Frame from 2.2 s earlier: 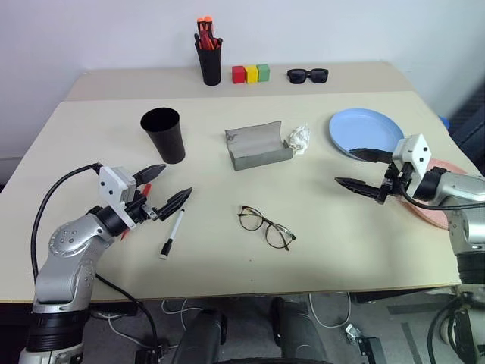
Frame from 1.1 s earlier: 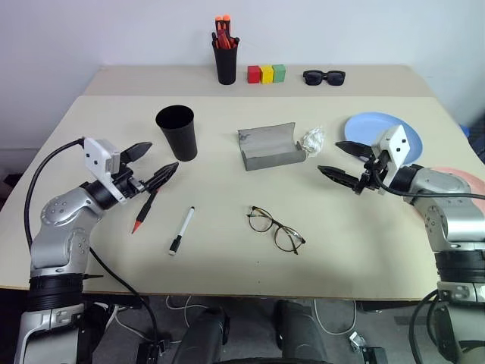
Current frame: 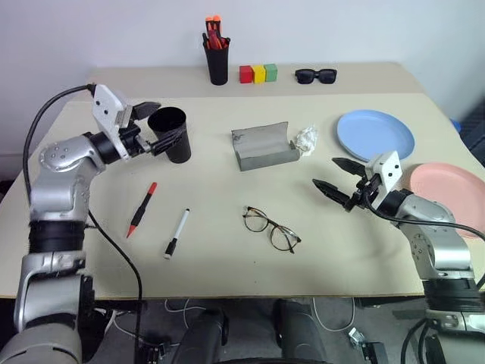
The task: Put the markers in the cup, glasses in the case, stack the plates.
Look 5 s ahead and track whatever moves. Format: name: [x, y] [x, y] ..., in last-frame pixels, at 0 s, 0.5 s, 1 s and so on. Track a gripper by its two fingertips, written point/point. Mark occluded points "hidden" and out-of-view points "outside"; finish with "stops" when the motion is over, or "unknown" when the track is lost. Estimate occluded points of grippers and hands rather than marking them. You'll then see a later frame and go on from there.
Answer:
red and black marker: [142, 210] [144, 209] [145, 208] [145, 208] [146, 208] [158, 197] [159, 153] [156, 102] [157, 67] [162, 98] [167, 130]
pink plate: [455, 199] [456, 200] [458, 202] [458, 202] [458, 202] [460, 202] [462, 203] [464, 205] [465, 206] [462, 203] [458, 201]
left gripper: [161, 105]/[184, 133] [116, 178]/[148, 189] [130, 207]/[152, 208] [140, 208]/[159, 208] [146, 208]/[156, 210] [157, 199]/[161, 201] [158, 158]/[162, 160] [158, 110]/[162, 112] [159, 77]/[164, 78] [163, 109]/[176, 119] [167, 142]/[188, 161]
right gripper: [332, 159]/[312, 180] [327, 176]/[314, 203] [309, 185]/[300, 222] [309, 187]/[301, 225] [311, 186]/[301, 226] [313, 184]/[301, 222] [314, 179]/[301, 216] [314, 172]/[301, 209] [314, 168]/[301, 202] [317, 174]/[306, 211] [319, 181]/[311, 219]

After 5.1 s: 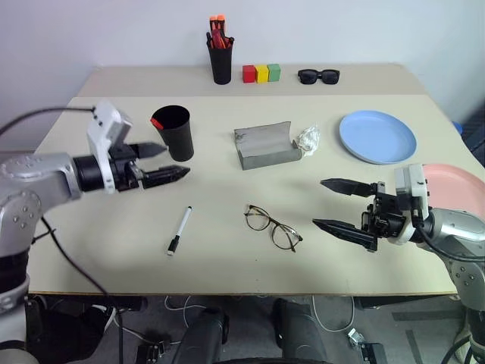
red and black marker: [167, 136] [165, 137] [169, 136] [171, 136] hidden hidden [167, 136] [167, 136] hidden [178, 138] [174, 139]
white marker with black cap: [180, 231] [178, 232] [181, 231] [181, 228] [198, 157] [178, 77] [147, 50] [150, 62] hidden hidden hidden
left gripper: [167, 149]/[191, 169] [160, 215]/[186, 229] [168, 232]/[185, 238] [175, 235]/[182, 238] [193, 169]/[196, 172] [178, 94]/[181, 96] [152, 66]/[157, 69] [154, 78]/[162, 81] [147, 88]/[174, 94] [170, 67]/[201, 79] [231, 103]/[253, 122]
right gripper: [320, 182]/[312, 221] [317, 192]/[312, 234] [317, 192]/[312, 234] [318, 190]/[311, 231] [318, 172]/[308, 211] [318, 151]/[303, 186] [321, 140]/[303, 170] [325, 138]/[306, 166] [324, 139]/[305, 168] [324, 137]/[305, 166] [332, 140]/[310, 167]

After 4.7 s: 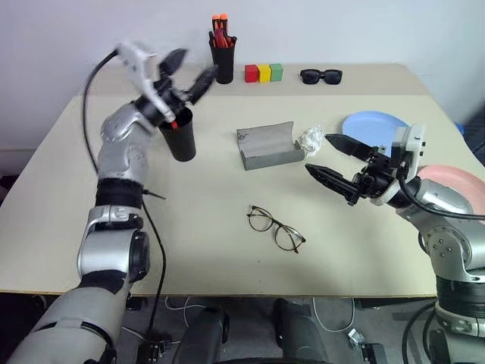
gray glasses case: [269, 146] [263, 146] [255, 151] [247, 155] [241, 161] [242, 169] stops
pink plate: [460, 202] [451, 196] [451, 196] [451, 196] [452, 197] [451, 197] stops
left gripper: [187, 50]/[217, 67] [260, 139]/[277, 159] [252, 150]/[264, 164] [245, 162]/[251, 170] [236, 173]/[239, 178] [238, 180]/[238, 190] [233, 182]/[231, 204] [216, 188]/[215, 217] [199, 195]/[200, 229] [192, 197]/[196, 234] [193, 197]/[196, 235]
right gripper: [325, 136]/[305, 165] [337, 143]/[314, 168] [341, 147]/[316, 172] [344, 151]/[318, 177] [345, 152]/[319, 177] [344, 152]/[318, 177] [333, 159]/[308, 185] [309, 176]/[288, 203] [285, 193]/[267, 221] [274, 207]/[263, 226] [274, 217]/[271, 225]

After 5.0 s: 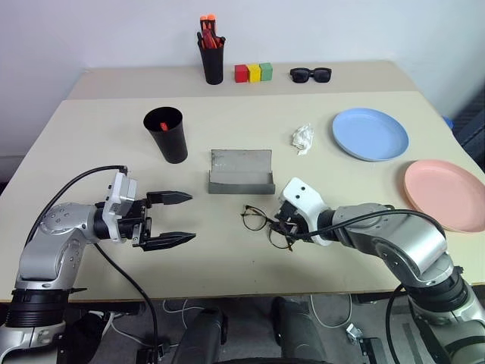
round-framed eyeglasses: [269, 227] [270, 228] [266, 186] [243, 160] [237, 170] [240, 178] [239, 183] stops
left gripper: [193, 197]/[196, 235] [196, 197]/[199, 235] [195, 193]/[199, 230] [196, 192]/[201, 229] [196, 194]/[202, 230] [196, 193]/[202, 229] [197, 186]/[204, 222] [202, 162]/[212, 189] [233, 128]/[238, 137] [240, 136]/[242, 139] [238, 143]/[240, 145]
right gripper: [274, 217]/[271, 225] [272, 219]/[270, 223] [269, 178]/[267, 182] [247, 153]/[245, 156] [242, 164]/[241, 168] [246, 170]/[243, 177] [252, 168]/[245, 183] [275, 142]/[258, 163] [290, 147]/[270, 172] [293, 155]/[271, 180] [289, 156]/[267, 182]

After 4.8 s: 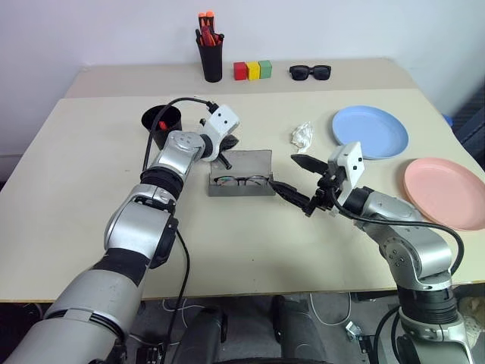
gray glasses case: [241, 174] [242, 179] [244, 188] [244, 196] [244, 196] [245, 196] [246, 197] [249, 201] [252, 206] stops
round-framed eyeglasses: [242, 182] [243, 188] [246, 196] [248, 204] [248, 204] [249, 204] [249, 204] hidden hidden hidden hidden
left gripper: [236, 139]/[239, 141] [240, 149]/[243, 151] [243, 159]/[245, 161] [239, 155]/[241, 158] [220, 145]/[222, 147] [197, 156]/[200, 158] [196, 170]/[199, 172] [212, 182]/[215, 184] [228, 195]/[230, 197] [226, 186]/[230, 193] [222, 165]/[229, 186]
right gripper: [290, 156]/[268, 181] [287, 156]/[266, 182] [287, 155]/[265, 182] [289, 153]/[267, 179] [290, 152]/[268, 179] [289, 152]/[267, 179] [287, 154]/[265, 180] [288, 154]/[266, 180] [289, 153]/[268, 180] [295, 148]/[271, 174] [350, 150]/[329, 163]

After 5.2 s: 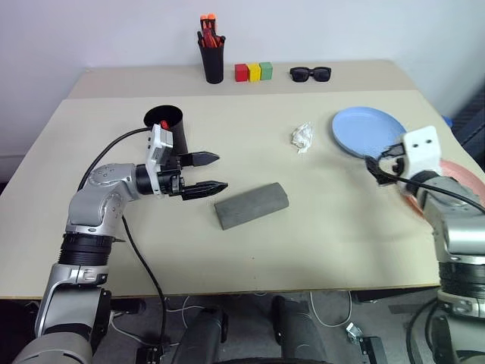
red and black marker: [170, 138] [170, 138] [167, 139] [169, 138] [160, 140] [160, 140] [158, 141] [155, 142] hidden [160, 140] [169, 140]
pink plate: [447, 194] [447, 194] [457, 171] [388, 113] [363, 127] [365, 128] [363, 128] [359, 126] [358, 126] [364, 127] [371, 132]
crumpled white tissue: [302, 136] [302, 136] [300, 136] [303, 137] [295, 136] [296, 136] [295, 133] [311, 128] [355, 126] [352, 127] [359, 132]
left gripper: [220, 157]/[228, 184] [221, 157]/[228, 186] [219, 155]/[228, 183] [215, 150]/[229, 177] [214, 151]/[228, 177] [211, 152]/[226, 178] [207, 154]/[223, 179] [208, 152]/[224, 177] [211, 149]/[227, 174] [183, 155]/[202, 180] [161, 184]/[175, 216]
right gripper: [385, 152]/[365, 158] [409, 184]/[390, 196] [418, 155]/[414, 159] [356, 120]/[352, 124] [337, 115]/[317, 122] [307, 121]/[291, 131] [299, 128]/[292, 138] [318, 120]/[308, 127] [360, 108]/[338, 117] [318, 132]/[298, 158] [311, 174]/[308, 215]

